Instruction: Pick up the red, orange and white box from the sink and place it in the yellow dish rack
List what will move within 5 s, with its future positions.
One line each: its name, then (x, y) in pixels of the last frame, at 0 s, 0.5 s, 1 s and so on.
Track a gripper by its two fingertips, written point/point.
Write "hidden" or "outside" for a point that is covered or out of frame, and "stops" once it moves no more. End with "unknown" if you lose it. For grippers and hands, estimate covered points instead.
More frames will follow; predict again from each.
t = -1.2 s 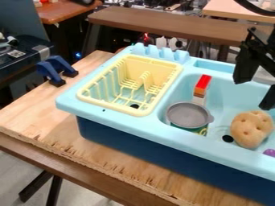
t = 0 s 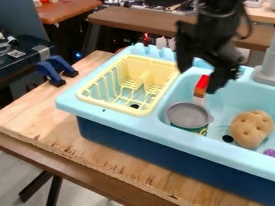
red, orange and white box: (201, 99) (201, 99) (201, 99) (200, 99) (200, 99) (199, 98) (187, 83) (165, 55) (160, 63) (155, 70) (157, 75)
black robot gripper: (182, 72)/(210, 92) (165, 71)/(194, 85) (172, 67)/(203, 75) (180, 73)/(208, 79) (185, 83)/(206, 87) (189, 90)/(204, 93) (176, 73)/(190, 77) (150, 42)/(165, 46) (146, 51)/(160, 55) (142, 60)/(156, 64) (145, 64)/(159, 68)

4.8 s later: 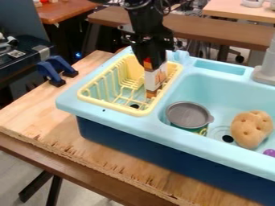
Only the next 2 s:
black robot gripper: (143, 65)/(156, 69) (148, 64)/(161, 68) (148, 65)/(165, 69) (145, 55)/(169, 60) (160, 31)/(185, 35)

